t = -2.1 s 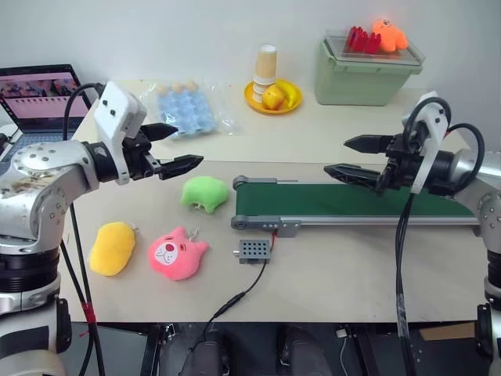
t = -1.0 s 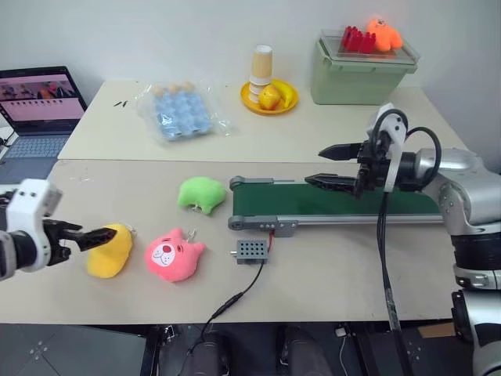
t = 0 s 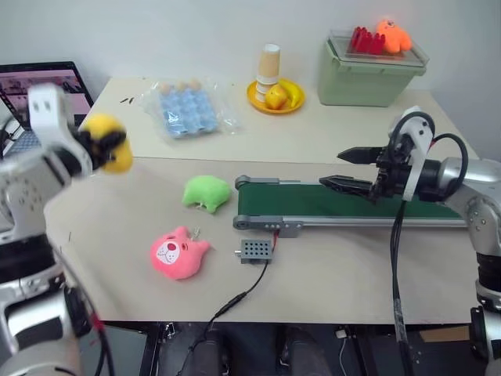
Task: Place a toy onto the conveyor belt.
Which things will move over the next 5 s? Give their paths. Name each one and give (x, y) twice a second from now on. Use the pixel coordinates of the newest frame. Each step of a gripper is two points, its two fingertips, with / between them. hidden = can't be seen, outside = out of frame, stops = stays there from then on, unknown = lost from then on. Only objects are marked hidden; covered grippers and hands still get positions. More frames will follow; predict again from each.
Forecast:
yellow plush toy: (107, 143) (199, 107) (227, 126) (235, 133) (238, 136) (241, 137) (246, 137) (270, 132) (289, 141) (290, 162) (277, 181)
left gripper: (126, 135)/(110, 138) (213, 88)/(205, 99) (239, 106)/(231, 116) (246, 112)/(238, 122) (248, 116)/(240, 126) (251, 116)/(243, 126) (256, 111)/(245, 128) (230, 80)/(218, 99) (209, 112)/(194, 112) (205, 180)/(185, 157) (200, 186)/(182, 158)
right gripper: (319, 180)/(337, 156) (297, 112)/(307, 122) (263, 126)/(272, 138) (250, 134)/(258, 146) (243, 138)/(251, 149) (244, 140)/(251, 148) (251, 140)/(255, 147) (274, 135)/(279, 141) (296, 146)/(300, 146) (302, 169)/(306, 163) (287, 181)/(291, 191)

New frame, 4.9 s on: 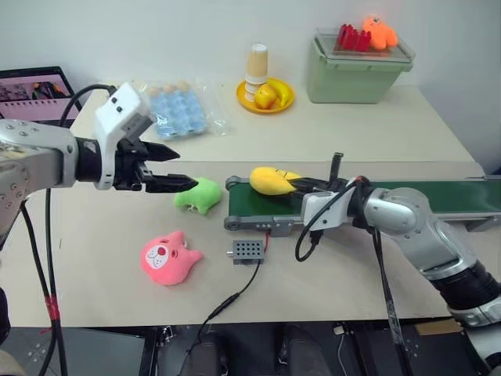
yellow plush toy: (276, 181) (278, 183) (308, 188) (357, 186) (412, 193) (455, 192) (475, 195) (495, 199) hidden hidden hidden
pink plush toy: (170, 259) (170, 259) (170, 259) (170, 259) (170, 259) (170, 259) (166, 237) (162, 214) (223, 158) (254, 173) (266, 190)
left gripper: (199, 183)/(181, 156) (204, 197)/(189, 166) (204, 191)/(189, 161) (210, 187)/(196, 158) (175, 228)/(165, 199) (171, 272)/(166, 239) (166, 246)/(161, 223) (162, 221)/(157, 208) (223, 162)/(216, 149) (250, 177)/(245, 162) (262, 194)/(257, 178)
right gripper: (287, 181)/(293, 189) (287, 180)/(284, 202) (305, 164)/(298, 204) (313, 194)/(324, 151) (312, 177)/(327, 148) (322, 167)/(341, 140) (325, 163)/(344, 135) (328, 159)/(348, 130) (329, 166)/(350, 138) (335, 170)/(359, 141) (340, 167)/(367, 139)

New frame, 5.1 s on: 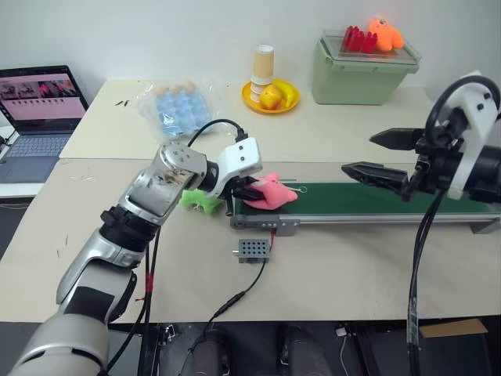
pink plush toy: (268, 193) (268, 190) (267, 187) (266, 183) (287, 190) (337, 193) (385, 193) (431, 193) (474, 193) hidden hidden
green plush toy: (202, 193) (202, 193) (202, 193) (202, 193) (202, 193) (202, 193) (202, 193) (204, 193) (205, 188) (230, 130) (268, 99)
left gripper: (265, 197)/(259, 181) (266, 196)/(260, 177) (266, 194)/(260, 171) (267, 192)/(261, 166) (272, 199)/(263, 165) (265, 175)/(250, 146) (219, 160)/(198, 138) (222, 182)/(203, 169) (217, 178)/(205, 171) (240, 114)/(230, 110) (278, 79)/(265, 75)
right gripper: (341, 167)/(369, 139) (342, 165)/(369, 137) (342, 163)/(370, 134) (342, 161)/(371, 132) (342, 166)/(369, 137) (341, 169)/(366, 139) (334, 179)/(352, 146) (330, 174)/(349, 141) (334, 169)/(355, 137) (328, 160)/(351, 134) (314, 133)/(332, 123)

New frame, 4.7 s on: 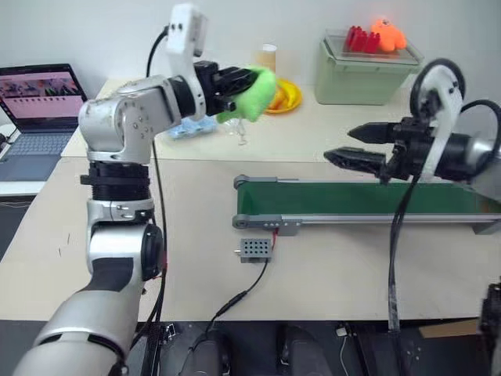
green plush toy: (247, 94) (281, 102) (294, 108) (294, 109) (304, 122) (304, 149) (288, 173) (294, 180) (309, 183) (344, 185) (396, 188)
left gripper: (258, 74)/(247, 72) (292, 82)/(278, 77) (306, 88)/(290, 81) (307, 89)/(289, 83) (291, 85)/(276, 81) (260, 124)/(248, 115) (250, 148)/(237, 136) (241, 162)/(230, 149) (239, 166)/(229, 152) (238, 167)/(228, 152) (236, 176)/(228, 158)
right gripper: (323, 154)/(347, 132) (307, 120)/(322, 117) (308, 106)/(315, 111) (312, 104)/(317, 110) (321, 114)/(326, 115) (315, 144)/(319, 138) (294, 171)/(296, 176) (297, 187)/(298, 195) (300, 188)/(298, 206) (303, 184)/(309, 180) (319, 170)/(339, 137)

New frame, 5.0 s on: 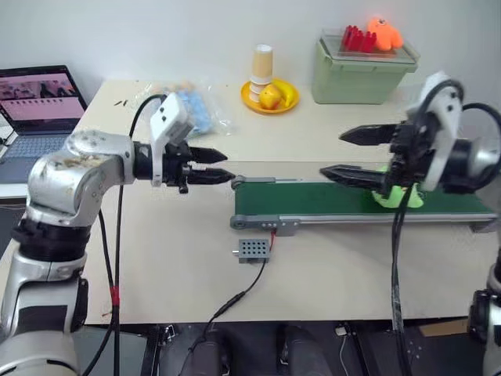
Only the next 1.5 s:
green plush toy: (396, 188) (441, 188) (486, 187) (499, 186)
left gripper: (236, 176)/(228, 158) (230, 177)/(221, 159) (229, 175)/(220, 157) (225, 167)/(214, 150)
right gripper: (319, 170)/(339, 137) (337, 153)/(359, 125) (345, 141)/(367, 116) (342, 134)/(364, 113)

